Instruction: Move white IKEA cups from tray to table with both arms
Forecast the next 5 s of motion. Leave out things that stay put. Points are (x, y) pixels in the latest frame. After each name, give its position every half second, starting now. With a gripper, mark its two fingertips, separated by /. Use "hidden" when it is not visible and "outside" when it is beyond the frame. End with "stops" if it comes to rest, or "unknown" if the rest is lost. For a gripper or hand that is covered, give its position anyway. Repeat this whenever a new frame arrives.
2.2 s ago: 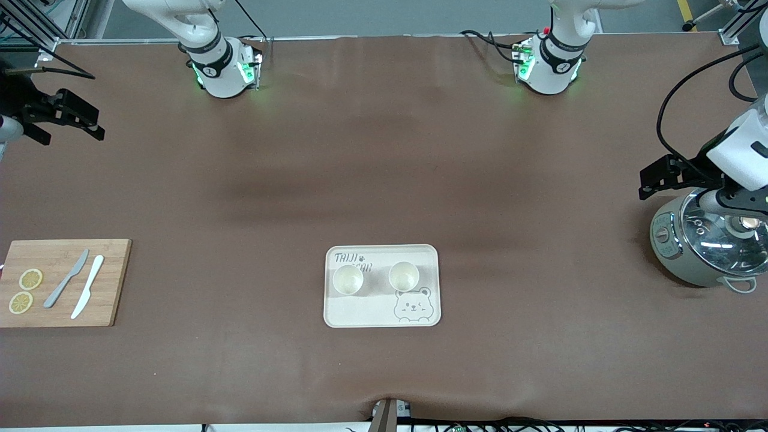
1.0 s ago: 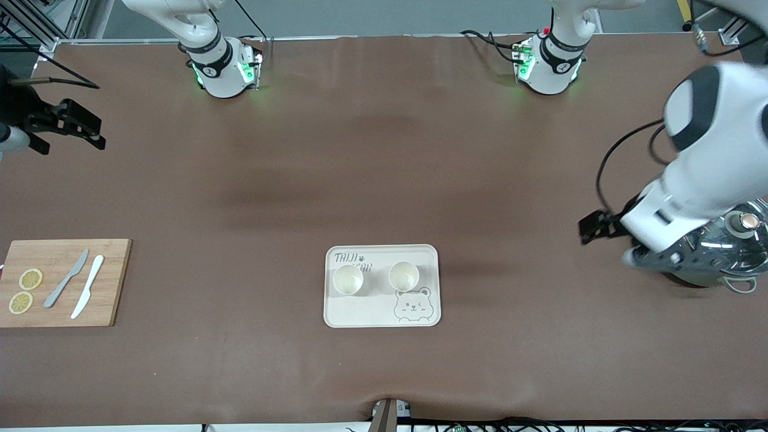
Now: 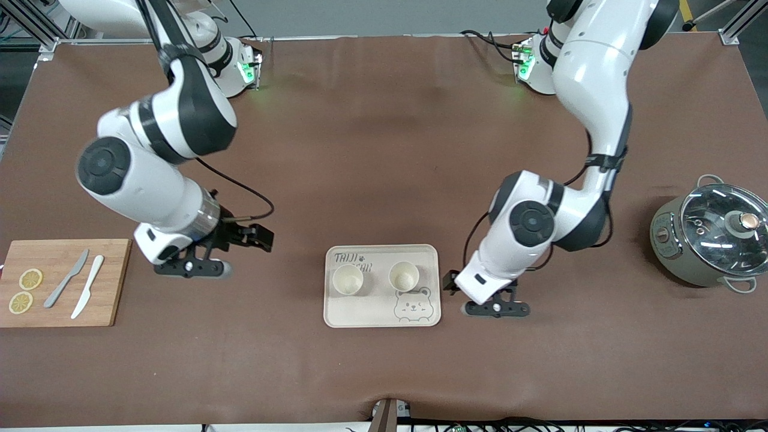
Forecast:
white cup: (404, 276) (404, 276) (404, 276) (404, 276) (405, 276) (408, 278) (435, 273) (503, 239) (545, 200) (556, 185) (552, 186)
robot's left gripper: (452, 292)/(489, 293) (424, 289)/(459, 288) (409, 284)/(442, 283) (403, 281)/(436, 279) (405, 283)/(427, 280) (415, 283)/(416, 283) (445, 273)/(446, 273) (520, 239)/(521, 239) (563, 199)/(564, 199) (569, 190)/(571, 190) (563, 190)/(564, 191)
robot's right gripper: (229, 247)/(268, 247) (285, 262)/(321, 267) (300, 261)/(335, 265) (308, 270)/(342, 273) (309, 273)/(343, 276) (311, 277)/(344, 280) (311, 277)/(344, 280) (315, 276)/(347, 279) (319, 277)/(344, 279) (328, 279)/(337, 280) (338, 277)/(340, 277)

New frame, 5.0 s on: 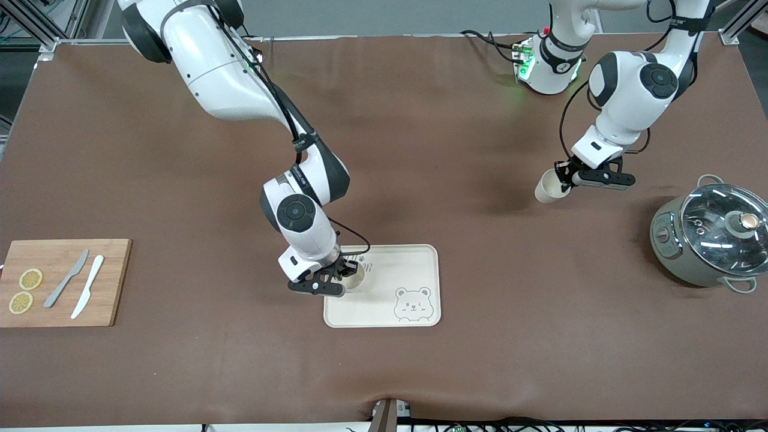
white cup: (350, 275) (336, 275) (311, 276) (276, 280) (241, 285) (217, 288) (220, 290) stops
robot's left gripper: (563, 190)/(564, 191) (559, 194)/(560, 194) (558, 197)/(559, 197) (556, 199)/(557, 199) (547, 197)/(567, 200) (543, 197)/(574, 202) (550, 197)/(583, 204) (566, 211)/(603, 217) (579, 220)/(620, 222) (613, 215)/(658, 216) (649, 211)/(695, 210)
robot's right gripper: (338, 277)/(340, 277) (337, 275)/(339, 275) (298, 277)/(300, 277) (229, 284)/(230, 284) (191, 295)/(192, 295) (205, 297)/(206, 296) (207, 299)/(209, 298) (212, 301)/(213, 300) (213, 302)/(214, 301) (213, 302)/(215, 301) (198, 308)/(222, 294)

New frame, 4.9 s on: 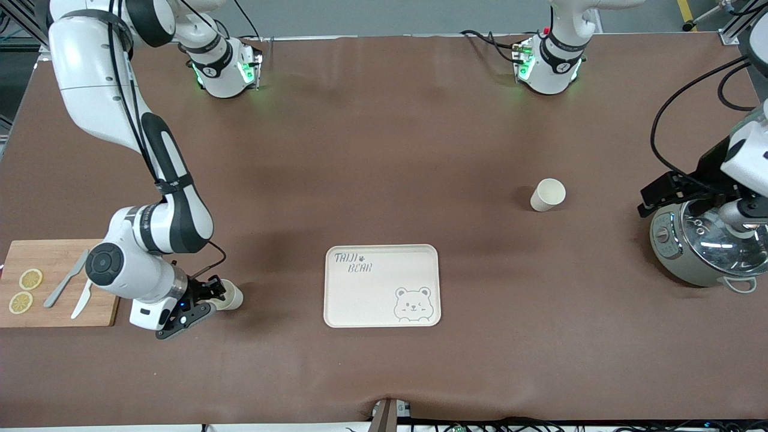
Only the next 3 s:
robot's left gripper: (641, 214)/(687, 213) (655, 208)/(702, 207) (656, 195)/(706, 198) (650, 186)/(701, 190) (654, 185)/(705, 189) (651, 179)/(702, 183) (648, 174)/(699, 180)
robot's right gripper: (204, 308)/(221, 298) (165, 290)/(200, 270) (93, 194)/(142, 182) (79, 166)/(127, 159) (57, 175)/(104, 172) (41, 178)/(90, 177) (30, 179)/(79, 179)

